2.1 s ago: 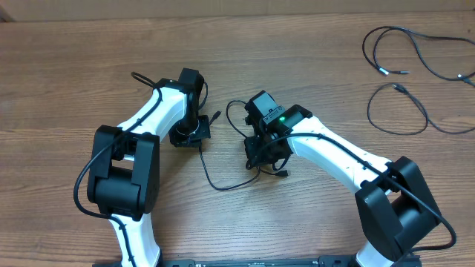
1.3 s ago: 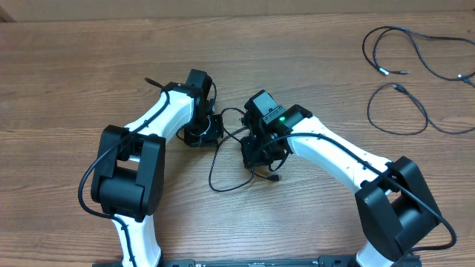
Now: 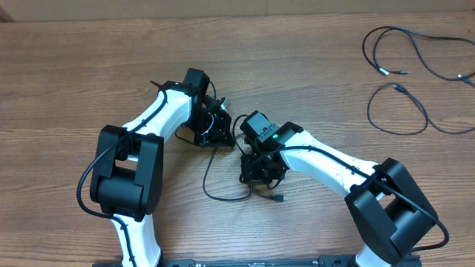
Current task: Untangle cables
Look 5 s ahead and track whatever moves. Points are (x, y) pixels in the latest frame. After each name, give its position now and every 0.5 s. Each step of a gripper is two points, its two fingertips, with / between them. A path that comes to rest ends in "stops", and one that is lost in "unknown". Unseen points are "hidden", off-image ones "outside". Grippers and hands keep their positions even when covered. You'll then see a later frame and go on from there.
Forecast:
short black USB cable: (237, 159) (240, 159) (242, 159) (242, 159) (242, 159) (244, 159) (248, 159) (255, 157) (260, 157) (265, 157) (273, 160)
robot's left gripper: (234, 145)/(234, 144) (215, 142)/(215, 142) (204, 148)/(220, 148) (211, 150)/(220, 151) (215, 150)/(222, 151) (229, 150)/(229, 150) (235, 151)/(235, 151) (243, 150)/(243, 150) (249, 141)/(249, 141) (251, 138)/(251, 138) (244, 140)/(258, 137)
robot's right gripper: (250, 183)/(250, 183) (254, 183)/(254, 183) (249, 181)/(255, 180) (249, 181)/(255, 180) (249, 181)/(255, 180) (247, 180)/(250, 180) (245, 180)/(249, 179) (250, 168)/(250, 168) (237, 172)/(237, 172) (228, 171)/(242, 177) (241, 165)/(267, 169)

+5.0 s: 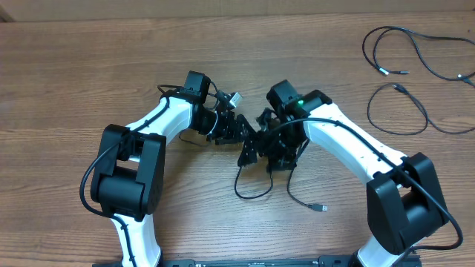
short black USB cable: (273, 159) (275, 161) (275, 161) (275, 161) (275, 161) (273, 160) (271, 160) (270, 159) (266, 158) (261, 158) (258, 158)
robot's left gripper: (244, 140)/(257, 137) (226, 145)/(246, 138) (203, 143)/(232, 136) (206, 144)/(234, 139) (209, 145)/(235, 141) (219, 149)/(243, 147) (218, 150)/(243, 148) (219, 150)/(243, 148) (219, 150)/(244, 148) (215, 150)/(241, 148) (214, 150)/(240, 147)
robot's right gripper: (241, 166)/(267, 170) (252, 159)/(286, 162) (287, 140)/(321, 150) (288, 155)/(316, 166) (287, 160)/(299, 165) (284, 161)/(294, 165) (290, 164)/(302, 168) (283, 166)/(288, 168) (269, 158)/(278, 163) (258, 159)/(282, 170) (266, 168)/(294, 176)

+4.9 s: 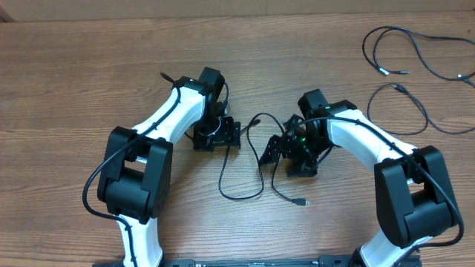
short black USB cable: (259, 158) (253, 157) (250, 157) (250, 157) (253, 157) (260, 156) (265, 152) (288, 137) (352, 117) (423, 129) (453, 115)
robot's left gripper: (214, 150)/(240, 147) (214, 149)/(240, 146) (213, 149)/(238, 145) (214, 148)/(239, 143) (217, 150)/(243, 145) (216, 151)/(243, 147) (218, 152)/(245, 149) (238, 139)/(265, 136) (236, 128)/(264, 129) (233, 128)/(262, 130) (232, 128)/(261, 130)
robot's right gripper: (262, 165)/(287, 174) (256, 171)/(285, 176) (250, 174)/(276, 179) (250, 179)/(279, 183) (255, 180)/(286, 183) (266, 174)/(285, 177) (276, 174)/(277, 175) (294, 150)/(294, 150) (362, 103)/(362, 103) (459, 117)/(459, 117) outside

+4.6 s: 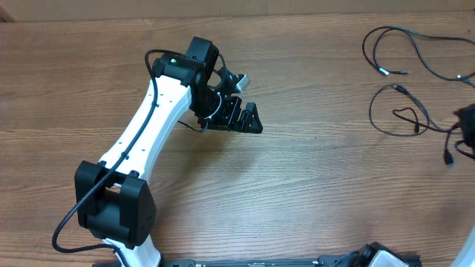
short black USB cable: (438, 133) (456, 111) (469, 108) (468, 139) (456, 168) (436, 180) (427, 187) (431, 190) stops
robot's right gripper: (470, 120)/(470, 120) outside outside outside outside (441, 177)/(442, 181) (419, 170)/(426, 205) (449, 143)/(457, 183) (434, 159)/(444, 198) (419, 175)/(428, 212) (423, 190)/(430, 226)

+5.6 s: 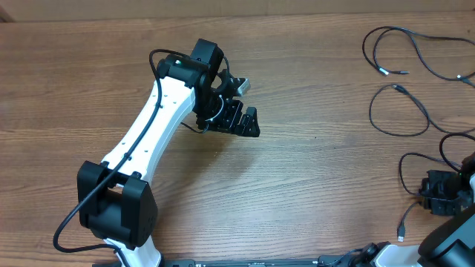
robot's right gripper: (422, 196)/(423, 204) (420, 186)/(420, 186) (417, 168)/(421, 204) (441, 153)/(449, 193) (439, 176)/(439, 176) (431, 193)/(431, 193) (422, 199)/(422, 199) (448, 179)/(448, 179) (425, 191)/(425, 191) (423, 188)/(423, 188) (435, 145)/(438, 157)

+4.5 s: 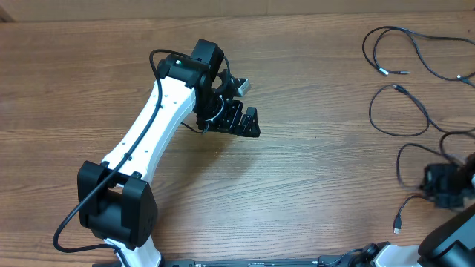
robot's left gripper: (229, 130)/(259, 135) (230, 128)/(260, 132) (221, 107)/(255, 111) (177, 108)/(221, 108) (172, 111)/(216, 110) stops
robot's right gripper: (423, 188)/(423, 188) (435, 145)/(438, 157) (393, 133)/(411, 152) (375, 152)/(410, 168) (375, 154)/(409, 172) (375, 154)/(409, 173) (380, 147)/(415, 165) (366, 146)/(408, 145) (338, 155)/(375, 144) (336, 161)/(377, 144) (332, 160)/(373, 147)

